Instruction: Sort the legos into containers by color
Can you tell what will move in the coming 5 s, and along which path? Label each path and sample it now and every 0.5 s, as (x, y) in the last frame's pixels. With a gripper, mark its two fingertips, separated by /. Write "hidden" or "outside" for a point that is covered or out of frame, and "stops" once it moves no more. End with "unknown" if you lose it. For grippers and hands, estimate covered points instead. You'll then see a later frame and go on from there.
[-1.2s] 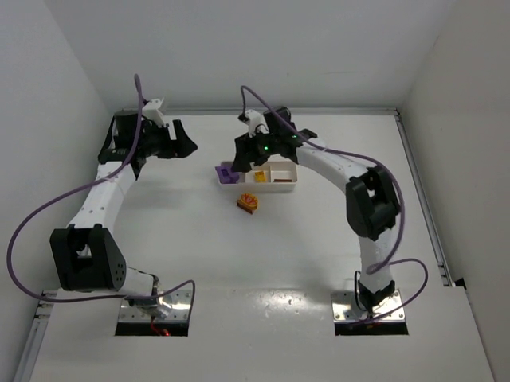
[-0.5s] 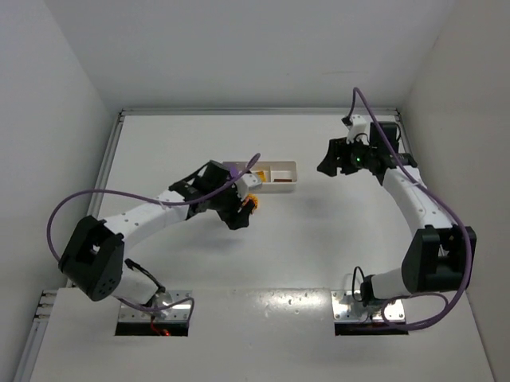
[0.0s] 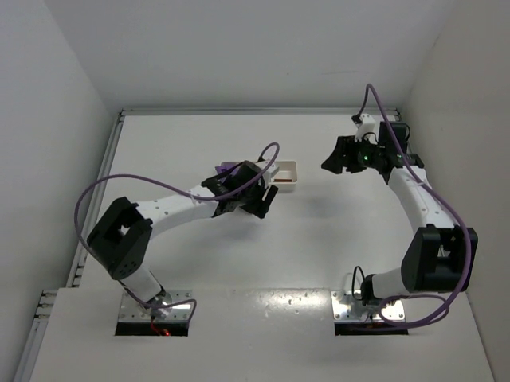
yellow rounded lego with orange pattern: hidden hidden hidden hidden (262, 221) (267, 220) (273, 216) (279, 212) (293, 199) (309, 184) (322, 173)
brown flat lego plate: hidden (245, 207) hidden hidden (256, 215) (260, 214) (266, 212) hidden hidden hidden hidden
robot's left gripper: (251, 199)/(268, 210) (243, 197)/(262, 206) (238, 199)/(257, 208) (243, 203)/(258, 211) (248, 219)/(258, 233) (257, 218)/(265, 234) (264, 209)/(272, 226) (267, 208)/(274, 226) (249, 225)/(256, 242) (254, 185)/(266, 198) (272, 175)/(284, 186)
robot's right gripper: (323, 165)/(338, 162) (325, 165)/(339, 163) (324, 166)/(338, 165) (324, 167)/(338, 165) (314, 179)/(325, 179) (280, 202)/(286, 201) (272, 208)/(277, 208) (271, 210)/(273, 211) (289, 187)/(291, 187) (306, 172)/(311, 171) (319, 170)/(325, 169)

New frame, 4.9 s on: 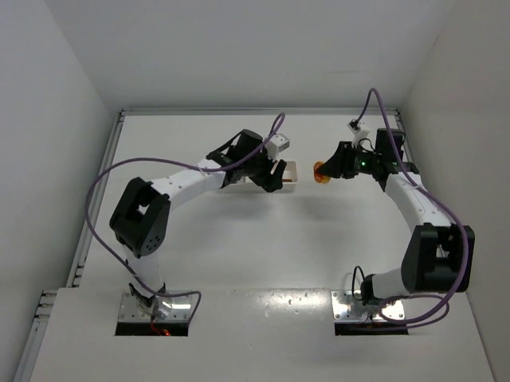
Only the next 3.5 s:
yellow rounded lego with orange pattern: (321, 173) (323, 174) (322, 174) (306, 174) (270, 165) (257, 172) (255, 175) (253, 177)
robot's left gripper: (269, 175)/(282, 186) (279, 166)/(291, 177) (277, 166)/(292, 178) (250, 127)/(270, 138) (189, 144)/(212, 146) (185, 147)/(208, 150) (184, 152)/(208, 154) (179, 166)/(203, 171)
robot's right gripper: (318, 170)/(323, 169) (320, 171)/(325, 170) (321, 171)/(326, 170) (301, 174)/(305, 174) (266, 164)/(271, 162) (253, 173)/(259, 171) (252, 173)/(265, 169) (297, 149)/(313, 143)

